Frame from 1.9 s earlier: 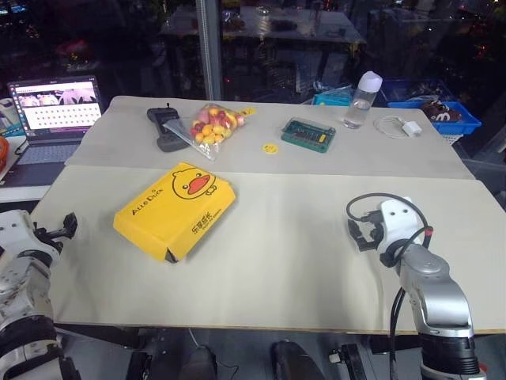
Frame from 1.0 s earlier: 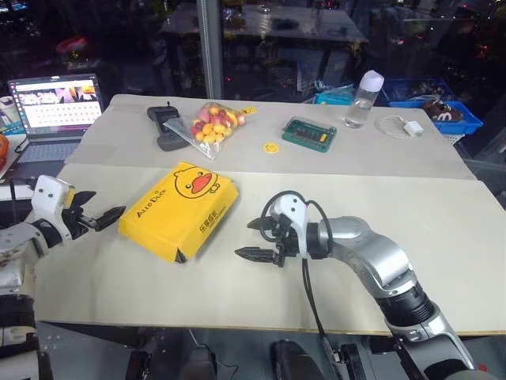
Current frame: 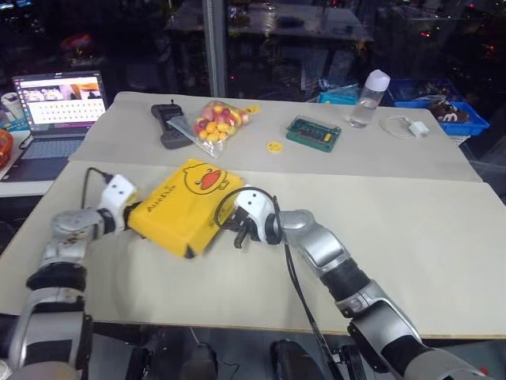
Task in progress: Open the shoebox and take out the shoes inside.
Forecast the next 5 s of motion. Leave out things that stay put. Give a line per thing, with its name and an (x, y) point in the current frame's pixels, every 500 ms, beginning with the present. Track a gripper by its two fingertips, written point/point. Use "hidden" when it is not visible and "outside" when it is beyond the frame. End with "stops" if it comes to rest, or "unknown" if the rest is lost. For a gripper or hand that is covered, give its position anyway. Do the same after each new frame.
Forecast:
shoebox with yellow lid: (187, 207) (263, 202) (264, 207) (265, 211) (265, 212) (251, 211) (234, 209) (231, 212) stops
left gripper: (152, 204)/(150, 202) (236, 226)/(235, 223) (223, 228)/(222, 225) (195, 234)/(193, 231) (196, 264)/(194, 261) (201, 271)/(199, 268) (205, 270)/(202, 267) stops
right gripper: (214, 225)/(216, 222) (296, 202)/(296, 199) (294, 210)/(295, 207) (304, 218)/(306, 215) (305, 227)/(307, 225) (255, 142)/(256, 139) (191, 34)/(193, 29) (266, 139)/(268, 136) (284, 219)/(272, 191) (272, 222)/(257, 191) (263, 218)/(251, 198)

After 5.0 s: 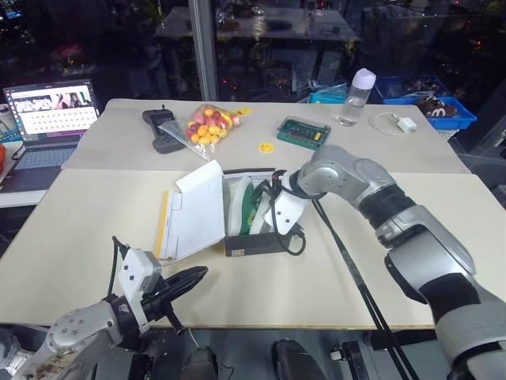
shoebox with yellow lid: (230, 213) (223, 210) (226, 201) (225, 201) (231, 206) (231, 202) (229, 198) (220, 195) (234, 196) (248, 206) (259, 215)
green sneaker with white sole: (260, 209) (257, 207) (261, 197) (261, 201) (266, 204) (262, 196) (262, 198) (251, 192) (268, 170) (332, 170) (383, 177)
green sneaker with white sole: (242, 208) (235, 205) (236, 194) (236, 196) (243, 201) (236, 196) (240, 192) (230, 192) (237, 199) (254, 219) (267, 235)
left gripper: (208, 269)/(206, 267) (211, 268)/(209, 266) (211, 269)/(209, 267) (211, 269)/(209, 267) (211, 270)/(209, 267) (212, 271)/(210, 268) (214, 271)/(211, 268) (214, 271)/(212, 268) (213, 271)/(211, 268) (215, 267)/(212, 265) (217, 262)/(214, 260)
right gripper: (263, 218)/(251, 198) (262, 215)/(255, 208) (267, 205)/(261, 198) (265, 207)/(259, 200) (271, 211)/(266, 203) (266, 203)/(260, 196) (266, 202)/(262, 194) (257, 197)/(256, 184) (270, 178)/(273, 163) (330, 178)/(332, 167) (376, 186)/(378, 177)

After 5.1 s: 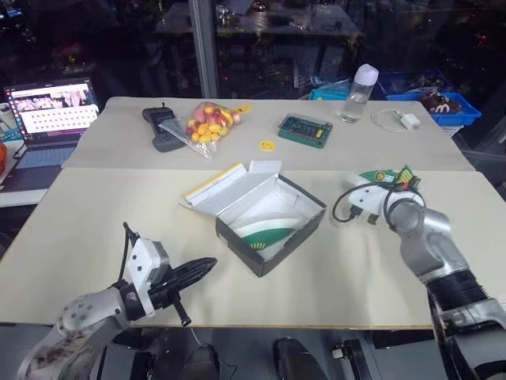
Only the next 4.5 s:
green sneaker with white sole: (383, 184) (375, 198) (372, 199) (372, 199) (372, 199) (372, 199) (379, 203) stops
green sneaker with white sole: (267, 235) (267, 235) (267, 235) (267, 235) (267, 232) (258, 211) (285, 170) (361, 197) (383, 237) (385, 231)
right gripper: (375, 193)/(377, 184) (348, 215)/(368, 198) (285, 193)/(288, 163) (278, 236)/(271, 212) (269, 235)/(266, 224) (262, 211)/(261, 204) (289, 173)/(291, 164) (363, 198)/(367, 189) (382, 238)/(386, 229) (389, 230)/(396, 209)

